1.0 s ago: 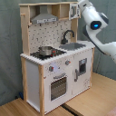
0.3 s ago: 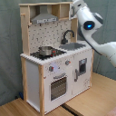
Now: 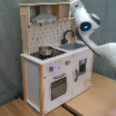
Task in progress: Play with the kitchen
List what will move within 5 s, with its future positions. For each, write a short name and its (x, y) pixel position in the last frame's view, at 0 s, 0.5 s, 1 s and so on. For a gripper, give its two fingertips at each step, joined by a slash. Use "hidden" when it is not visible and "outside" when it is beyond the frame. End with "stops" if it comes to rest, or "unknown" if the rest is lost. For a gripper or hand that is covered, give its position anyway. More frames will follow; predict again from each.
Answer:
white toy microwave door: (75, 11) (75, 11) (75, 11) (75, 11) (75, 11) (75, 11) (75, 11) (77, 11) (82, 12) (85, 12) (88, 11)
white robot gripper: (72, 10)/(72, 11) (68, 11)/(69, 13) (66, 13)/(66, 14) (64, 14)/(64, 15) (62, 15)/(62, 16) (63, 14)/(63, 15) (67, 11)/(67, 13) (73, 10)/(73, 11) (78, 10)/(78, 11) (83, 10)/(83, 12) (89, 10)/(89, 11)

